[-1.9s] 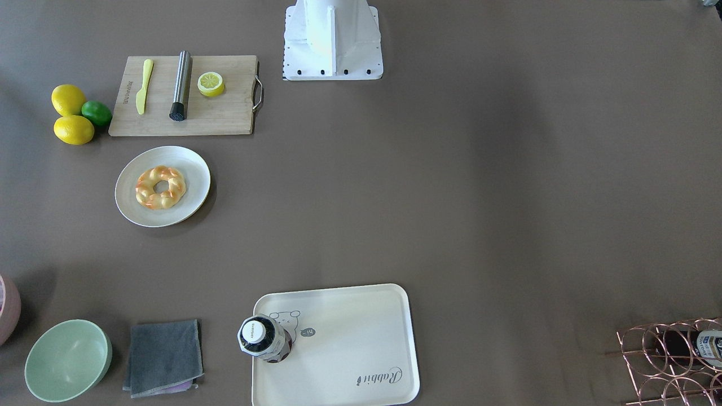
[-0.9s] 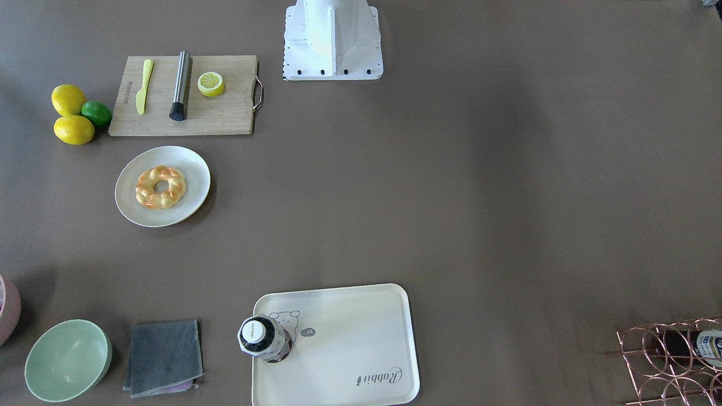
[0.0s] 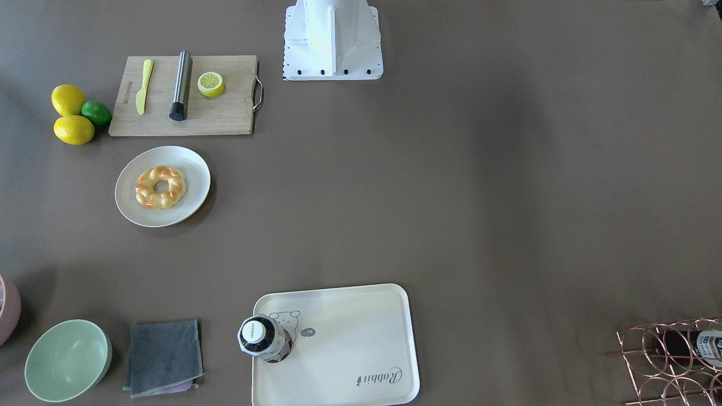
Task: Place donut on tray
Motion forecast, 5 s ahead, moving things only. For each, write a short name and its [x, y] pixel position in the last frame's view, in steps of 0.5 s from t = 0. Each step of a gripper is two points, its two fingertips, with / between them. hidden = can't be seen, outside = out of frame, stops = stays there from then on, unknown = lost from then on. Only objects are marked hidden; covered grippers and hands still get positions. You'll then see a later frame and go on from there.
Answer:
robot's right gripper: outside outside outside outside outside outside outside outside [74, 183]/[31, 190] [115, 184]/[75, 192] [126, 186]/[87, 194]

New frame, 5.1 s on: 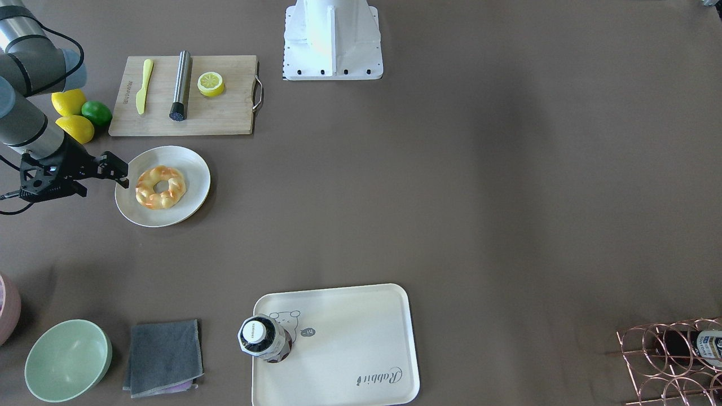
white round plate: [162, 186] [164, 185] [166, 184] [171, 185] [185, 189] [221, 187] [283, 175] [343, 164] [377, 149] [388, 144] [384, 147]
golden twisted donut: [160, 187] [162, 186] [164, 186] [169, 186] [182, 191] [217, 188] [278, 177] [338, 166] [371, 150] [381, 145] [377, 149]
robot's left gripper: outside outside outside outside outside outside outside outside outside/[713, 165] [640, 177]/[605, 162] [541, 170]/[510, 158]
robot's right gripper: [127, 186]/[88, 194] [133, 188]/[104, 193] [125, 191]/[124, 191] [134, 188]/[132, 188] [142, 193]/[141, 193] [163, 194]/[161, 195] [241, 181]/[240, 182] [295, 168]/[293, 168] [333, 150]/[332, 150] stops

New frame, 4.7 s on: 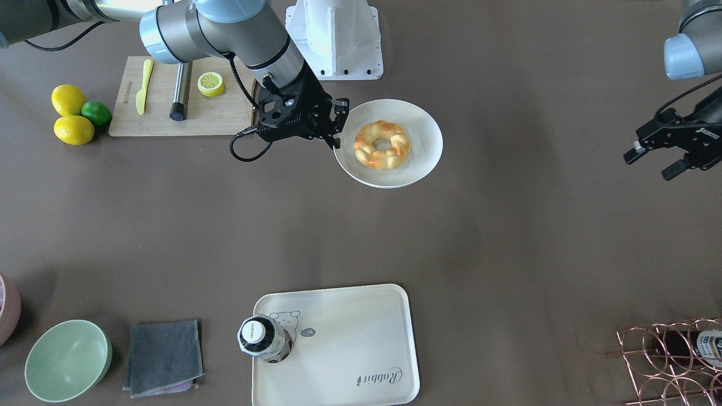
white round plate: [388, 143] [382, 150] [377, 156] [374, 157] [373, 158] [372, 158] [368, 159] [364, 160] [359, 161] stops
golden twisted donut: [381, 144] [375, 151] [370, 157] [368, 158] [367, 159] [366, 159] [362, 160] [358, 161] [353, 162] stops
robot's left gripper: [605, 176]/[573, 163] [508, 163]/[478, 152] [458, 146]/[427, 135] [440, 147]/[414, 137] [434, 150]/[409, 142] [421, 153]/[403, 148] [415, 154]/[399, 150] [418, 156]/[402, 152] [416, 155]/[403, 152] [409, 154]/[408, 154] [408, 154]/[407, 154]
robot's right gripper: [337, 147]/[335, 148] [334, 151]/[332, 151] [325, 156]/[323, 157] [324, 156]/[323, 156] [322, 157]/[321, 157] [322, 157]/[320, 157] [318, 159]/[316, 159] [308, 160]/[307, 160] stops

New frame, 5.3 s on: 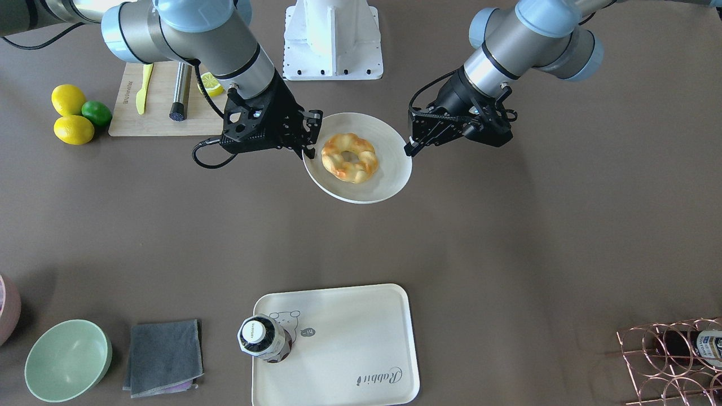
white round plate: [358, 158] [358, 157] [360, 169] [382, 172] [408, 174] [441, 175] [475, 176] [471, 196] [442, 228] [419, 266] [399, 300]
golden twisted donut: [350, 158] [353, 158] [355, 170] [378, 173] [404, 175] [436, 176] [468, 178] [465, 197] [435, 229] [413, 267] [394, 302]
robot's left gripper: [408, 154]/[407, 154] [408, 155]/[407, 155] [409, 162]/[408, 162] [417, 158]/[416, 158] [466, 167]/[465, 167] [525, 162]/[525, 162] [535, 168]/[534, 168] [503, 187]/[503, 187] [471, 220]/[471, 220] [450, 253]/[449, 253] [422, 278]/[421, 278]
robot's right gripper: [317, 156]/[300, 158] [327, 149]/[284, 156] [325, 149]/[281, 155] [320, 152]/[276, 158] [307, 162]/[263, 166] [252, 188]/[207, 190] [128, 208]/[77, 213] [45, 205]/outside [11, 196]/outside outside outside

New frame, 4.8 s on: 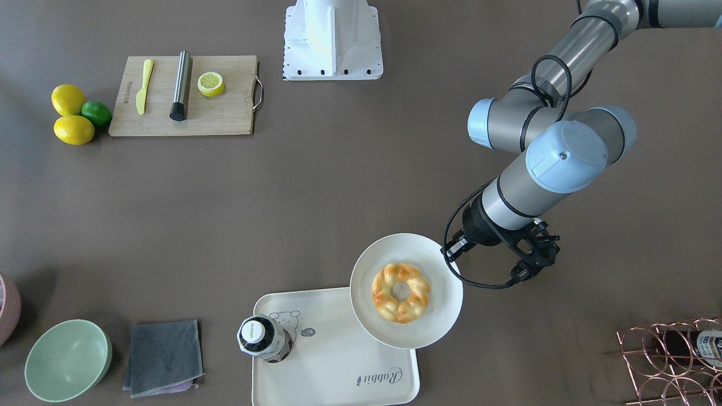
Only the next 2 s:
white round plate: [406, 291] [387, 316] [368, 341] [356, 348] [354, 347]
golden twisted donut: [400, 292] [382, 318] [363, 344] [352, 350] [354, 348]
robot's left gripper: [433, 268]/[432, 269] [408, 291]/[408, 291] [399, 307]/[398, 307] [390, 309]/[389, 310] [404, 296]/[376, 313]

